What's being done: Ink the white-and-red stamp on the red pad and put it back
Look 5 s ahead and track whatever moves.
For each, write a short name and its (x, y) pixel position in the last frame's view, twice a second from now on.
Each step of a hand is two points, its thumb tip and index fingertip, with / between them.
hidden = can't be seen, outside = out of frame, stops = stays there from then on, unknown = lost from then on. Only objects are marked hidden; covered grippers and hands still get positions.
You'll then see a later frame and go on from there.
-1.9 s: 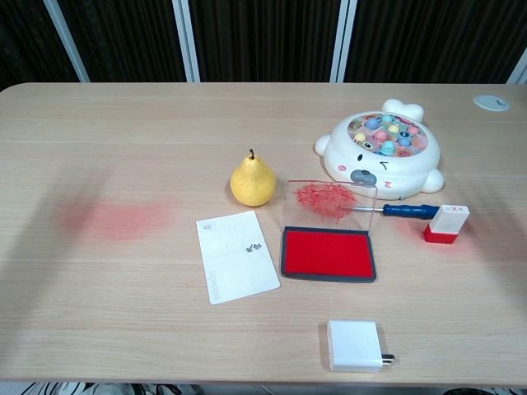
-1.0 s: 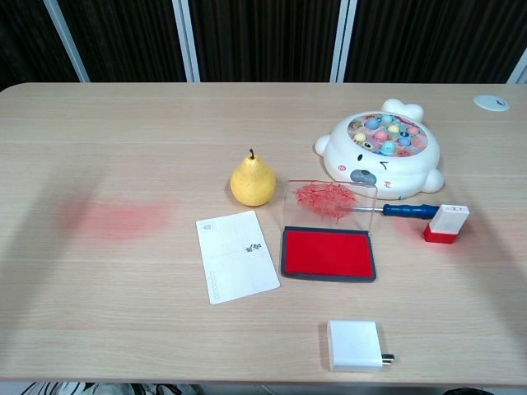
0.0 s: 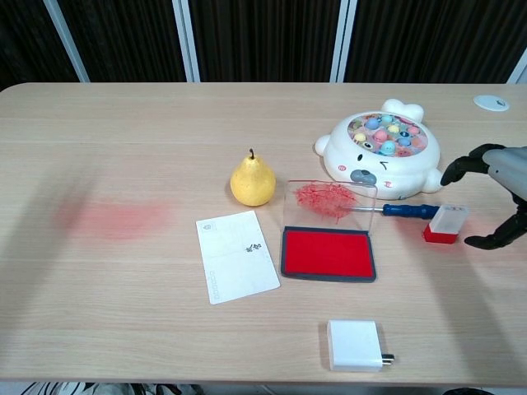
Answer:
white-and-red stamp: (445, 224) (445, 224) (445, 224) (445, 224) (445, 224) (445, 225) (444, 227) (440, 216) (430, 205) (393, 220) (340, 235)
robot hand: (467, 241)/(443, 183) (450, 235)/(436, 204) (446, 233)/(435, 210) (448, 235)/(438, 212) (451, 235)/(442, 213) (451, 234)/(443, 214) (448, 232)/(440, 214) (441, 221)/(434, 201) (432, 211)/(424, 190) (397, 227)/(386, 204) (342, 241)/(333, 219)

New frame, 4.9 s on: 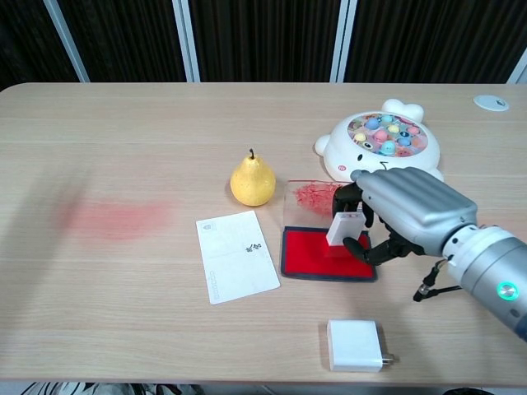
white-and-red stamp: (343, 235) (325, 238) (325, 240) (324, 238) (321, 236) (321, 243) (324, 235) (360, 211) (422, 207) (449, 216) (440, 219)
robot hand: (346, 241)/(337, 218) (327, 243)/(319, 221) (327, 245)/(319, 224) (325, 244)/(318, 223) (323, 242)/(315, 220) (323, 248)/(315, 228) (326, 241)/(317, 219) (362, 217)/(354, 195) (425, 214)/(417, 192) (452, 223)/(444, 201) (441, 225)/(436, 204)

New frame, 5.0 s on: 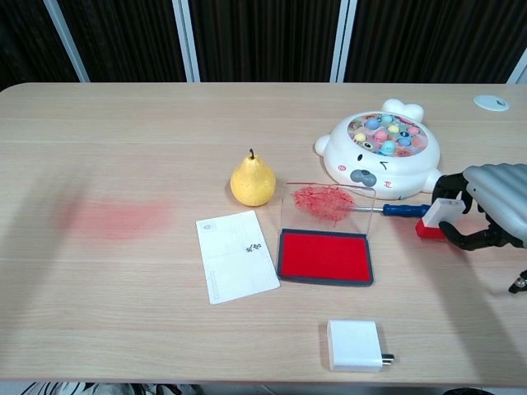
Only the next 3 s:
white-and-red stamp: (440, 219) (438, 224) (439, 227) (442, 230) stops
robot hand: (441, 225)/(436, 204) (441, 230)/(434, 210) (441, 233)/(435, 213) (443, 238)/(438, 217) (445, 241)/(440, 219) (447, 243)/(438, 217) (455, 247)/(434, 188)

